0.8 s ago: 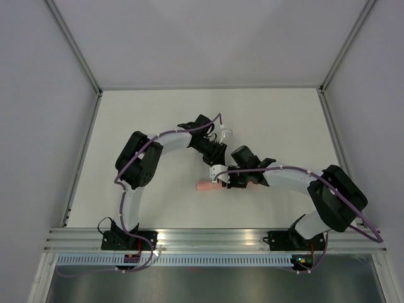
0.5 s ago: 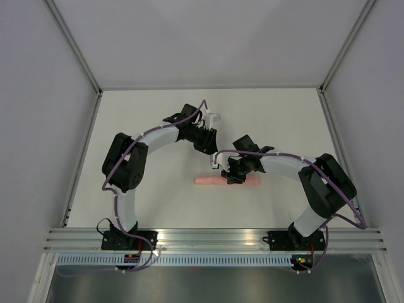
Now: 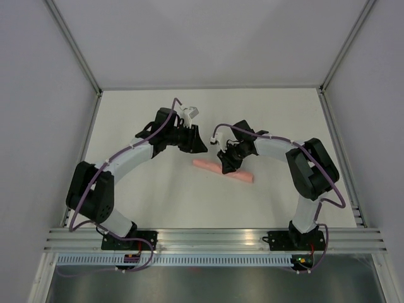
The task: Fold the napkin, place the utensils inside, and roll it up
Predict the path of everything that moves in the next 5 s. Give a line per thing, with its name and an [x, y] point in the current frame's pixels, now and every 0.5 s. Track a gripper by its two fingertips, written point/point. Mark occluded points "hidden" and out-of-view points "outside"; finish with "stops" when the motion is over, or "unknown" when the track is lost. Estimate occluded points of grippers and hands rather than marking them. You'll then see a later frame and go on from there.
rolled pink napkin: [223, 171] [213, 155] [208, 148] stops
robot's left gripper: [203, 149]/[207, 150] [195, 149]/[199, 152] [193, 152]/[197, 155] [193, 155]/[196, 154] [195, 144]/[198, 143] [195, 138]/[196, 138] [196, 136]/[197, 136] stops
robot's right gripper: [224, 172]/[226, 169] [213, 157]/[215, 155] [208, 149]/[211, 149] [207, 148]/[210, 147] [207, 148]/[210, 147] [207, 148]/[210, 147] [206, 148]/[210, 147] [205, 148]/[211, 147] [206, 148]/[213, 147] [208, 148]/[214, 148] [210, 140]/[217, 140]

